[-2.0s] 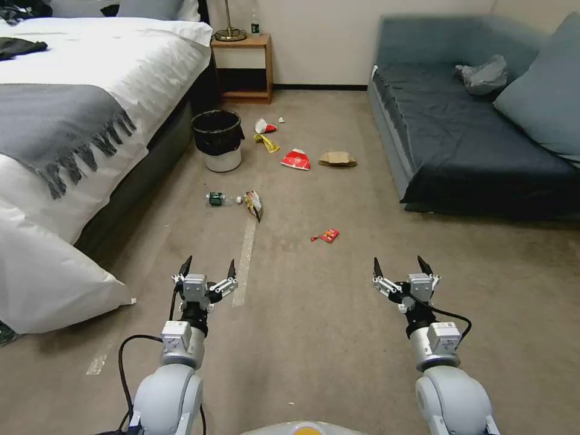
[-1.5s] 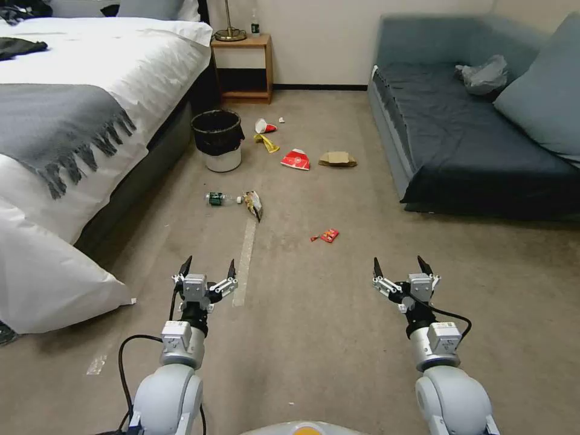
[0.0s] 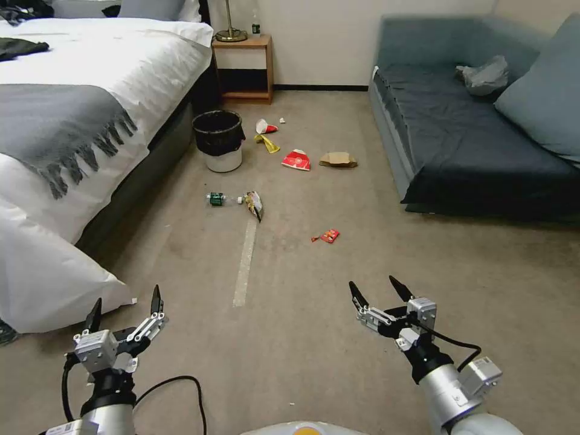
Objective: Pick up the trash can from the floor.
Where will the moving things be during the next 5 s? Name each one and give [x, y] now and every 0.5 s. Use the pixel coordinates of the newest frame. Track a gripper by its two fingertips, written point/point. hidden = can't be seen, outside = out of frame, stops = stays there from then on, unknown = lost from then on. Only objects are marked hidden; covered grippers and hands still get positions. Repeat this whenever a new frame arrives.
trash can with black liner: [218, 140] [247, 138] [255, 137] [255, 137] [256, 140] [255, 149] [253, 160] [249, 178] [244, 197] [238, 219] [233, 243]

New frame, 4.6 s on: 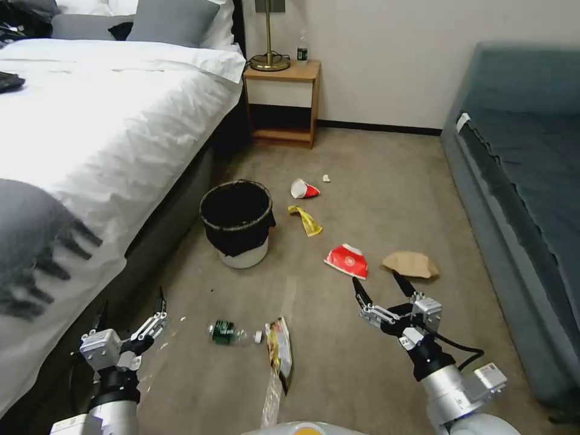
trash can with black liner: [237, 223] [233, 244] [232, 248] [232, 248] [232, 248] [232, 248] [232, 248] [232, 248] [232, 245] [233, 241] [240, 239]
robot's left gripper: [105, 301]/[159, 285] [104, 299]/[157, 282] [101, 279]/[147, 259] [115, 246]/[156, 233] [130, 219]/[164, 205] [169, 229]/[198, 215] [181, 241]/[209, 228] [189, 242]/[208, 233] [205, 237]/[208, 235] [206, 230]/[206, 229] [204, 225]/[205, 225]
robot's right gripper: [396, 271]/[358, 278] [396, 270]/[358, 277] [392, 267]/[355, 277] [390, 259]/[354, 270] [391, 254]/[355, 264] [395, 250]/[360, 259] [394, 251]/[359, 260] [394, 251]/[359, 260] [392, 246]/[357, 254] [394, 245]/[359, 253] [402, 244]/[366, 251]

